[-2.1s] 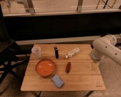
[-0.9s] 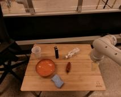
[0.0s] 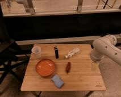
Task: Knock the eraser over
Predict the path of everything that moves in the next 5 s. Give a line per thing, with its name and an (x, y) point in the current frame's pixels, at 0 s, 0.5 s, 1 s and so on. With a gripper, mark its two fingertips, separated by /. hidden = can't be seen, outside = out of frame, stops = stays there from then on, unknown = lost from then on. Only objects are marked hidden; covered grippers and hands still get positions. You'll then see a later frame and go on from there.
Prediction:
robot's right gripper: (93, 70)/(90, 56) (89, 66)/(86, 53) (87, 65)/(83, 52) (83, 62)/(79, 50) (79, 61)/(75, 49) (79, 61)/(74, 49) (77, 61)/(73, 49) (76, 60)/(71, 49) (75, 60)/(71, 49) (75, 60)/(70, 49) (74, 59)/(69, 48)

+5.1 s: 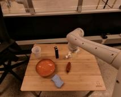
robot's right gripper: (74, 59)/(69, 48) (73, 59)/(69, 49) (73, 59)/(68, 48) (73, 59)/(68, 48) (72, 58)/(67, 48) (72, 58)/(67, 48) (71, 58)/(66, 48) (71, 58)/(66, 48) (70, 58)/(65, 48) (70, 58)/(65, 48) (69, 58)/(64, 49)

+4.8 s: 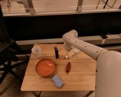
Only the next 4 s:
black eraser: (57, 53) (57, 53) (57, 53) (57, 53) (57, 53) (56, 53) (55, 53) (52, 54) (48, 57)
robot's right gripper: (70, 58)/(64, 49) (69, 57)/(64, 49) (68, 56)/(65, 51) (66, 54)/(66, 53) (63, 54)/(62, 53) (61, 53)/(60, 53) (60, 53)/(59, 53) (58, 54)/(58, 53) (57, 54)/(56, 54)

